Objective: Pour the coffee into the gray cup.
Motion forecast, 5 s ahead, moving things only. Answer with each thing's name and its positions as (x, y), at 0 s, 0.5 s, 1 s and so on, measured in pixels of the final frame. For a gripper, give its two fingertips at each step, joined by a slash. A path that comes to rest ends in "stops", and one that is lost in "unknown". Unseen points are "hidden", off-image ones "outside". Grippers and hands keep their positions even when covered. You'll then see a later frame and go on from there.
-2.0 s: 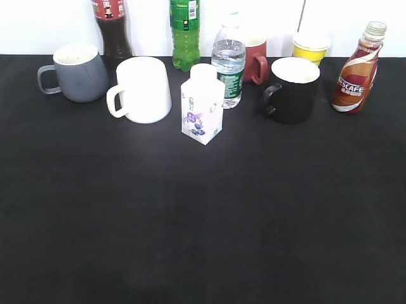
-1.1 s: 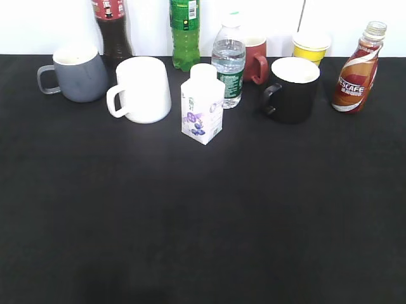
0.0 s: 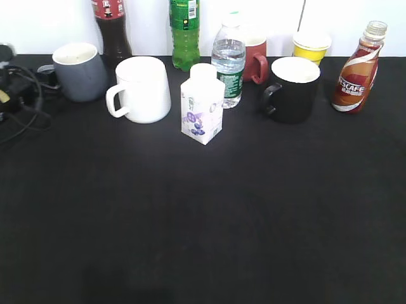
gray mug: (77, 73) (81, 76) (46, 57) (37, 92) (37, 94) (37, 94) (57, 107) (81, 124) (112, 142) (116, 149) (117, 154)
Nescafe coffee bottle: (358, 72) (358, 72) (358, 72) (358, 72) (358, 72) (358, 72) (334, 51) (303, 25) (219, 18) (176, 40) (175, 51)
robot's left gripper: (35, 75)/(56, 76) (57, 74)/(61, 75) (11, 42)/(15, 43) (5, 70)/(9, 72) (5, 69)/(9, 71) (5, 69)/(9, 71) (5, 69)/(9, 71) (11, 71)/(15, 73) (94, 106)/(97, 109) (105, 108)/(108, 112) (105, 109)/(108, 112)
robot's right gripper: outside outside outside outside (385, 87)/outside (342, 89)/(378, 87) (327, 87)/(353, 85) (347, 40)/(376, 35) (189, 52)/(217, 27) (180, 76)/(195, 34) (188, 74)/(194, 29)

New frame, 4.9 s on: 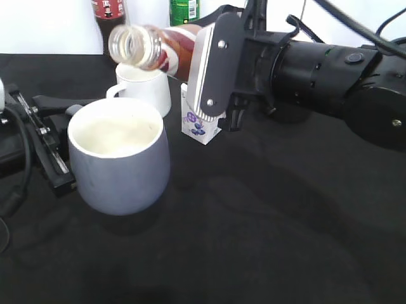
Nescafe coffee bottle: (174, 51) (175, 52) (176, 54) (176, 57) (176, 58) (176, 58) (176, 59) (176, 59) (179, 56) (189, 40) (200, 23)
robot's right gripper: (187, 74)/(195, 29) (192, 68)/(195, 23) (191, 61)/(192, 15) (192, 61)/(191, 15) (193, 60)/(191, 15) (193, 59)/(191, 14) (193, 59)/(191, 14) (193, 59)/(191, 14) (193, 59)/(190, 14) (194, 59)/(190, 14) (185, 58)/(202, 15)

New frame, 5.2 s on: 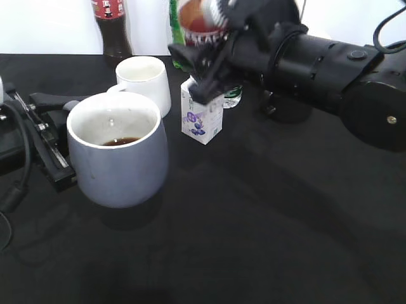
gray mug: (116, 149) (79, 112) (42, 74) (55, 68) (67, 71) stops
Nescafe coffee bottle: (203, 18) (229, 14) (255, 11) (261, 9) (260, 6) (261, 4) hidden hidden (364, 50) (355, 65) (355, 65)
robot's left gripper: (102, 105)/(105, 109) (58, 82)/(62, 84) outside (35, 55)/(38, 56) (45, 62)/(50, 63) (28, 67)/(41, 70) outside outside outside outside outside
robot's right gripper: (178, 50)/(208, 23) (196, 36)/(230, 19) (224, 36)/(258, 25) (226, 44)/(260, 33) (225, 38)/(259, 27) (224, 37)/(258, 26) (337, 10)/(373, 4) (370, 34)/(402, 32) (337, 75)/(363, 72) (332, 82)/(362, 78) (375, 69)/outside

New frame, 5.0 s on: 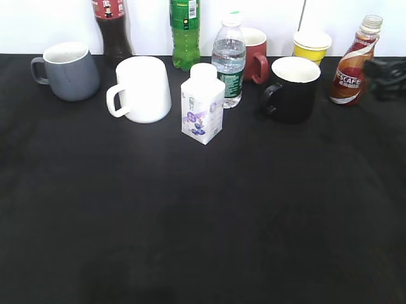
robot's left gripper: outside outside/(2, 141) outside outside stops
robot's right gripper: (370, 67)/(405, 65) outside outside outside stops

